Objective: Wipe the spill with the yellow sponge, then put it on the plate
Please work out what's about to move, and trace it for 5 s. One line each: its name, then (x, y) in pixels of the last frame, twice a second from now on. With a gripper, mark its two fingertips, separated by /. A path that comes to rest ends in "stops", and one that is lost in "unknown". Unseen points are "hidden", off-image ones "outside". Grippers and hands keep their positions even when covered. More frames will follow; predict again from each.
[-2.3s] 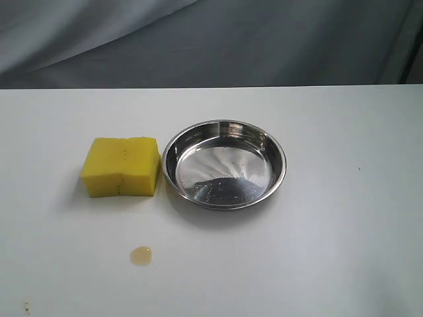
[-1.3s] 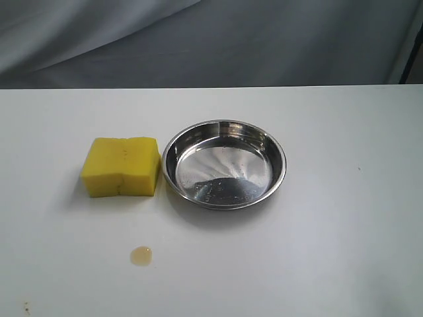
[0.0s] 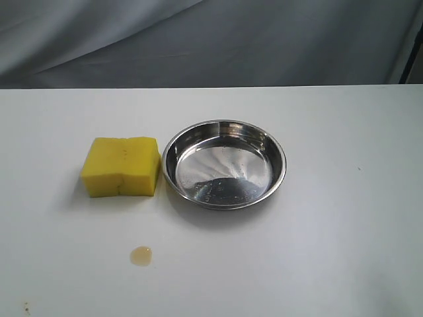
yellow sponge: (121, 166) (121, 166) (121, 166) (121, 166) (121, 166) (108, 176) (86, 192) (64, 208) (109, 239) (83, 234) (80, 231)
robot's left gripper: outside outside (74, 105)/(78, 106) (72, 111)/(108, 122) (91, 125)/(92, 126) (88, 132)/(116, 147) (102, 154)/(120, 161) (53, 177)/(57, 180) (119, 239)/(120, 243) (126, 257)/(128, 261) (86, 247)/(87, 251)

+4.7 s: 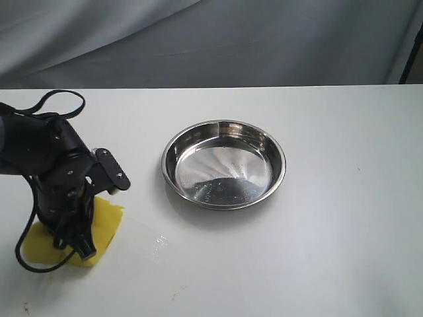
yellow sponge: (73, 232) (84, 231) (96, 231) (43, 199) (64, 211) (34, 205) (119, 134) (157, 123) (51, 170) (39, 193) (97, 161)
robot's left gripper: (67, 231)/(69, 235) (138, 278)/(138, 283) (158, 268)/(158, 273) (36, 168)/(38, 172) (114, 236)/(115, 239) (22, 202)/(24, 205) (117, 127)/(120, 130) (137, 118)/(140, 120) (23, 168)/(26, 167) (17, 196)/(20, 195) (88, 151)/(89, 149)

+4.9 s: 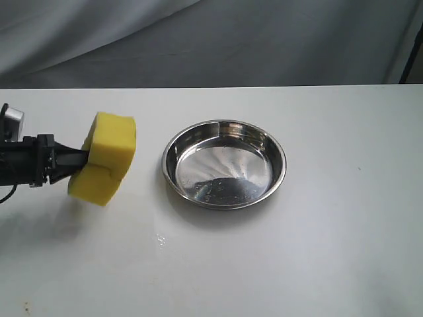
yellow sponge: (103, 158) (75, 169) (75, 179) (131, 170) (187, 161) (210, 156) (212, 155) stops
robot's left gripper: (92, 158)/(92, 157) (61, 171)/(62, 170) (62, 181)/(63, 180) (112, 166)/(112, 165) (142, 129)/(142, 129) (205, 127)/(207, 128) (197, 120)/(202, 123) (186, 115)/(218, 137) (146, 48)/(153, 52) (42, 64)/(42, 64) outside

